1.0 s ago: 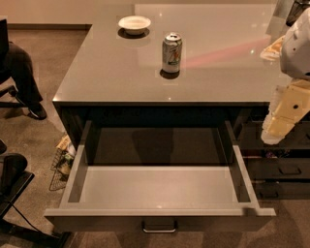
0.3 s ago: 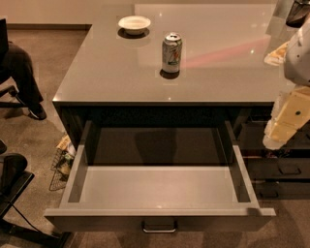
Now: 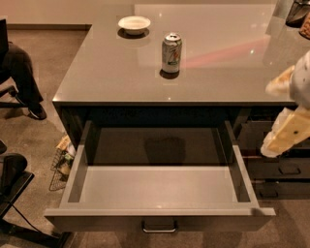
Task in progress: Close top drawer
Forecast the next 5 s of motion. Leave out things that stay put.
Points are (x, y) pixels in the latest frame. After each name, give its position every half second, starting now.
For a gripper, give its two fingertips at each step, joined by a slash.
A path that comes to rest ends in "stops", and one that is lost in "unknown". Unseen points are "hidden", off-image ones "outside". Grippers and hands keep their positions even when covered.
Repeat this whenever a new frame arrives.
gray drawer with metal handle: (159, 175) (159, 175) (159, 175) (159, 175) (159, 175) (159, 175) (159, 175) (159, 174) (158, 171) (159, 162) (158, 155)
robot gripper: (267, 152)/(268, 89) (268, 175)/(271, 146) (278, 205)/(279, 198) (273, 203)/(274, 197) (267, 209)/(268, 203) (256, 216)/(257, 211) (251, 225)/(252, 220) (245, 230)/(246, 225) (233, 224)/(234, 220) (230, 217)/(231, 213) (216, 196)/(217, 192)

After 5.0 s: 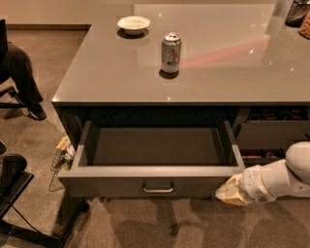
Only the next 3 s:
gray drawer with metal handle: (158, 155) (158, 148) (158, 142) (158, 141) (158, 136) (158, 131) (157, 128)
robot gripper: (216, 196)/(217, 192) (214, 188)/(215, 184) (212, 180)/(213, 176) (214, 167)/(215, 163) (217, 154)/(219, 150) (220, 144)/(221, 141) (219, 140)/(220, 137)

